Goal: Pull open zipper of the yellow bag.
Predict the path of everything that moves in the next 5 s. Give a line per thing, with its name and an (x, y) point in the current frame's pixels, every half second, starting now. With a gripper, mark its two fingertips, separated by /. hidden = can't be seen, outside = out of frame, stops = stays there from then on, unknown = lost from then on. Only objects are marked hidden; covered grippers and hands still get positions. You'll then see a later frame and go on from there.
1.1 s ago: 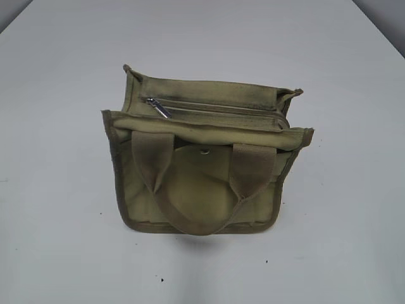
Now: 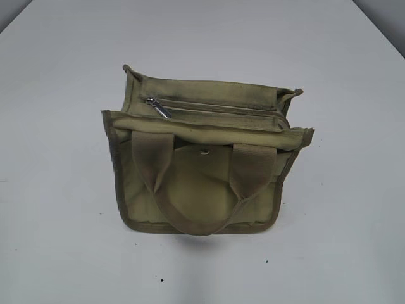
left gripper: outside outside (64, 62)/(49, 81) (115, 64)/(100, 82) (149, 68)/(134, 82) (156, 72)/(141, 82) (162, 76)/(147, 81) (165, 79)/(149, 84) (169, 78)/(152, 83) (164, 72)/(146, 78) (141, 60)/(119, 70)
right gripper: outside outside (367, 105)/(371, 122) (279, 100)/(286, 114) (211, 98)/(222, 112) (181, 101)/(194, 116) (155, 106)/(170, 122) (163, 121)/(174, 133) (210, 122)/(220, 133) (317, 114)/(328, 125) (328, 133)/(337, 145)

